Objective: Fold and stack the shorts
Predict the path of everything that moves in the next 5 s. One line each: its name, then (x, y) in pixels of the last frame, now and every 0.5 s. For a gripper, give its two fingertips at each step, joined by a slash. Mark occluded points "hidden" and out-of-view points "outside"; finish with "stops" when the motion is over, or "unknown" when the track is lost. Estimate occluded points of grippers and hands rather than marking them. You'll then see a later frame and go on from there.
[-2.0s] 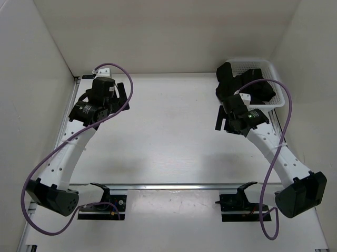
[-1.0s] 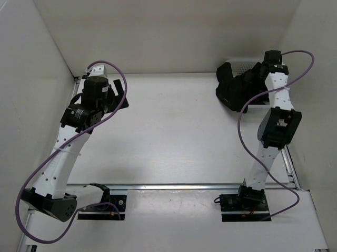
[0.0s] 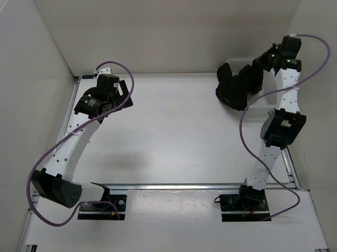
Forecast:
black shorts: (238, 86) (212, 73) (183, 131) (183, 138) (183, 138) (183, 134) (175, 121) (172, 73) (170, 123) (169, 127) (169, 127)
robot's left gripper: (110, 107)/(128, 101) (96, 111)/(113, 101) (103, 106)/(120, 99) (147, 165)/(164, 164) (170, 180)/(171, 180) (163, 165)/(163, 165) (148, 120)/(148, 120) (116, 66)/(116, 66) (111, 149)/(125, 141) (113, 151)/(126, 143) (125, 156)/(125, 156)
robot's right gripper: (253, 61)/(253, 61) (221, 21)/(221, 21) (202, 58)/(213, 65) (221, 120)/(224, 122) (224, 135)/(231, 140) (217, 132)/(226, 138) (217, 104)/(217, 104) (212, 58)/(212, 58) (202, 146)/(213, 150) (208, 150)/(218, 159) (206, 157)/(206, 157)

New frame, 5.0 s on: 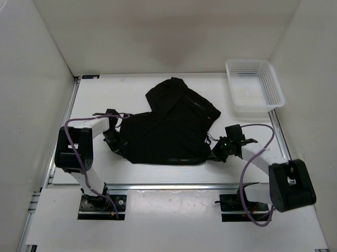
black shorts: (169, 127) (172, 113) (171, 131) (171, 133) (171, 133) (171, 133) (171, 133) (171, 133) (171, 133) (167, 132) (159, 130)
robot's left gripper: (125, 156)/(125, 156) (118, 127)/(118, 127) (106, 137)/(120, 127) (149, 102)/(157, 101) (156, 105)/(166, 104) (161, 104)/(164, 103) (159, 104)/(162, 104) (157, 104)/(164, 103) (161, 106)/(161, 106) (142, 109)/(142, 109) (125, 112)/(129, 110)
robot's right gripper: (206, 157)/(206, 157) (207, 130)/(207, 130) (201, 154)/(215, 157) (212, 118)/(215, 120) (209, 115)/(216, 119) (209, 118)/(217, 124) (209, 118)/(217, 123) (203, 116)/(214, 121) (200, 114)/(211, 119) (190, 116)/(200, 119) (187, 116)/(197, 119)

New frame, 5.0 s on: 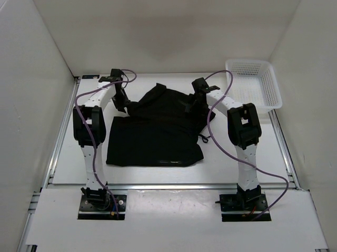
black shorts: (159, 130) (159, 130) (157, 130) (149, 131) (149, 131) (149, 131) (149, 131) (148, 131) (152, 126) (161, 122) (168, 121)
robot's left gripper: (126, 112)/(128, 111) (128, 105)/(138, 101) (129, 112)/(129, 112) (113, 111)/(114, 111) (98, 126)/(110, 117) (113, 100)/(124, 95) (128, 102)/(141, 100) (126, 96)/(126, 96) (116, 80)/(116, 80) (113, 96)/(121, 88) (115, 140)/(123, 134)
robot's right gripper: (187, 116)/(197, 119) (189, 111)/(202, 115) (201, 112)/(214, 117) (194, 119)/(205, 122) (197, 126)/(210, 129) (194, 111)/(206, 114) (192, 107)/(199, 108) (198, 110)/(198, 110) (203, 101)/(203, 101) (206, 92)/(213, 94) (202, 113)/(216, 117)

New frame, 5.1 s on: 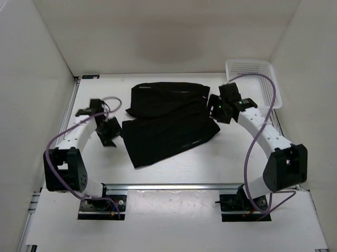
black shorts: (168, 121) (168, 121) (169, 118) (173, 101) (159, 117) (162, 131) (163, 135) stops
robot's left gripper: (116, 145)/(126, 138) (129, 168)/(142, 161) (138, 156)/(138, 156) (108, 86)/(108, 86) (69, 92)/(69, 92) (107, 76)/(107, 76) (110, 105)/(122, 97) (117, 113)/(122, 110) (120, 139)/(132, 134) (123, 125)/(123, 125) (110, 112)/(116, 108)
robot's right gripper: (204, 116)/(217, 120) (210, 132)/(220, 139) (210, 129)/(210, 129) (221, 89)/(221, 89) (238, 93)/(238, 93) (207, 95)/(208, 96) (195, 89)/(203, 94) (205, 121)/(216, 126) (207, 134)/(214, 136) (211, 137)/(211, 137) (206, 127)/(216, 131)

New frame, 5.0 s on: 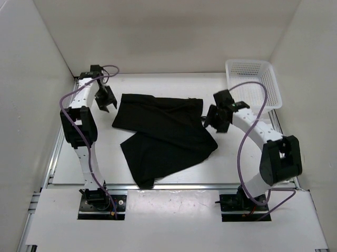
black shorts: (163, 136) (163, 136) (163, 136) (163, 136) (163, 136) (163, 135) (161, 132) (161, 129) (161, 129) (161, 128) (161, 126)
robot's left gripper: (110, 111)/(116, 108) (116, 105)/(128, 98) (127, 98)/(127, 98) (120, 99)/(122, 98) (122, 104)/(126, 102) (124, 99)/(124, 99) (123, 81)/(123, 81) (117, 88)/(126, 78) (117, 118)/(123, 113) (127, 170)/(139, 162) (135, 166)/(135, 166)
robot's right gripper: (206, 127)/(216, 131) (195, 103)/(203, 106) (198, 103)/(198, 104) (198, 103)/(198, 103) (198, 103)/(198, 103) (198, 103)/(198, 103) (198, 99)/(198, 99) (195, 90)/(204, 95) (199, 108)/(209, 112) (208, 137)/(217, 143) (209, 139)/(209, 139)

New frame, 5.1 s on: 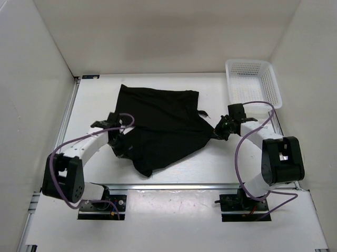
robot's left gripper: (132, 158)/(132, 158) (123, 131)/(135, 124) (132, 162)/(141, 157) (136, 158)/(143, 155) (139, 154)/(139, 154) (135, 160)/(144, 155) (137, 156)/(145, 151) (142, 152)/(142, 152) (137, 152)/(137, 152) (126, 150)/(126, 150) (119, 111)/(119, 111)
robot's right gripper: (209, 136)/(209, 136) (211, 126)/(211, 126) (211, 126)/(211, 126) (211, 126)/(211, 126) (211, 127)/(211, 127) (211, 127)/(211, 127) (211, 127)/(211, 127) (211, 127)/(211, 127) (215, 127)/(215, 127) (220, 136)/(220, 136) (218, 111)/(218, 111)

